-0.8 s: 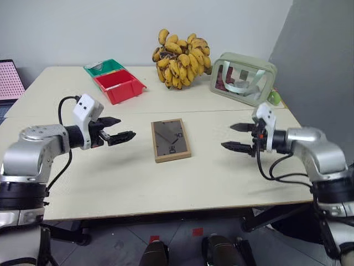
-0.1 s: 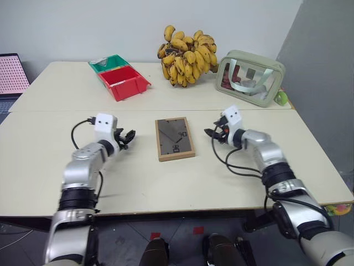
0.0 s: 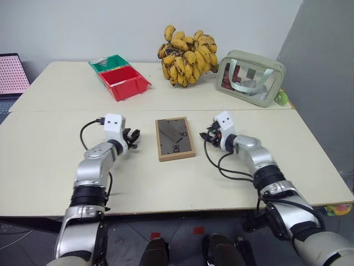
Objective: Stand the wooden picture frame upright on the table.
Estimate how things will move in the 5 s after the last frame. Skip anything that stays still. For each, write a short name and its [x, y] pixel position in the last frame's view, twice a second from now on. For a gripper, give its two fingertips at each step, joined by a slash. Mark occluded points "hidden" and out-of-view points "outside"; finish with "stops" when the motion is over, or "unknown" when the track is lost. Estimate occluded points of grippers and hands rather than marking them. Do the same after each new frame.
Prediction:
wooden picture frame: [175, 139] [179, 151] [181, 163] [179, 165] [173, 165] [174, 158] [183, 141] [188, 135] [191, 140] [196, 135] [200, 136]
left gripper: [139, 130]/[131, 129] [155, 150]/[150, 148] [163, 165]/[160, 165] [167, 170]/[161, 175] [174, 173]/[168, 178] [177, 171]/[172, 176] [181, 158]/[176, 163] [183, 153]/[179, 157] [183, 157]/[179, 161] [190, 150]/[186, 156] [194, 151]/[189, 157]
right gripper: [200, 134]/[207, 129] [199, 145]/[203, 142] [199, 158]/[201, 155] [198, 162]/[200, 159] [195, 166]/[197, 163] [205, 156]/[209, 152] [196, 138]/[202, 130] [198, 137]/[205, 123] [219, 146]/[226, 127] [211, 117]/[212, 127] [208, 114]/[208, 127]

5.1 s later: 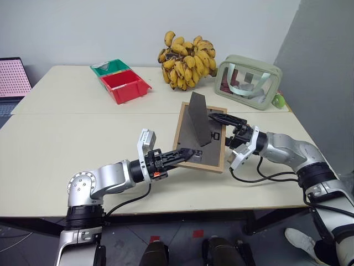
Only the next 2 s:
wooden picture frame: [200, 136] [199, 135] [186, 117] [174, 131] [176, 131]
left gripper: [195, 151]/[189, 157] [189, 151]/[181, 155] [164, 140]/[146, 137] [165, 143]/[145, 133] [158, 142]/[139, 133]
right gripper: [208, 115]/[208, 127] [206, 124]/[207, 128] [191, 128]/[192, 122] [181, 148]/[185, 142] [209, 172]/[215, 156]

